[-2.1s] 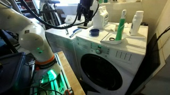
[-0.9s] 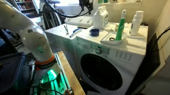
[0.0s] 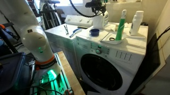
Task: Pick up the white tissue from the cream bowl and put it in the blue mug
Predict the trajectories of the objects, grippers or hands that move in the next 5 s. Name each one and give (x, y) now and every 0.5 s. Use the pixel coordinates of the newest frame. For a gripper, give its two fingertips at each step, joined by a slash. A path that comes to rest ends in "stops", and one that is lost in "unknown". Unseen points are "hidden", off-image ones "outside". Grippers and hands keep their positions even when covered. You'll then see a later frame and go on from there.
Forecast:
white tissue: (110, 27) (110, 27) (110, 27) (110, 27) (110, 27) (110, 27) (109, 24) (105, 21) (99, 22) (95, 26) (93, 29)
gripper: (104, 16)/(97, 16) (115, 20)/(109, 21) (119, 22)/(112, 22) (119, 26)/(112, 25) (116, 27)/(112, 26) (115, 26)/(115, 26) (117, 20)/(117, 20) (110, 16)/(110, 16) (102, 17)/(102, 17) (97, 23)/(96, 23) (95, 28)/(95, 28)

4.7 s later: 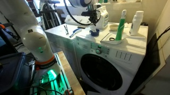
white tissue: (93, 28) (93, 30) (93, 31) (94, 32) (92, 31) (92, 31) (92, 31) (92, 32) (92, 32) (92, 32) (94, 29)
gripper: (95, 26)/(95, 26) (96, 30)/(96, 30) (95, 31)/(95, 31) (100, 29)/(96, 28) (104, 23)/(97, 22) (100, 27)/(93, 26) (99, 30)/(92, 29) (98, 31)/(91, 30) (97, 32)/(92, 31) (95, 32)/(93, 31) (97, 28)/(96, 28)

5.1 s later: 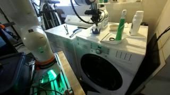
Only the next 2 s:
gripper: (97, 26)/(97, 26) (94, 27)/(94, 27) (96, 29)/(96, 29) (96, 31)/(96, 31) (100, 30)/(96, 30)

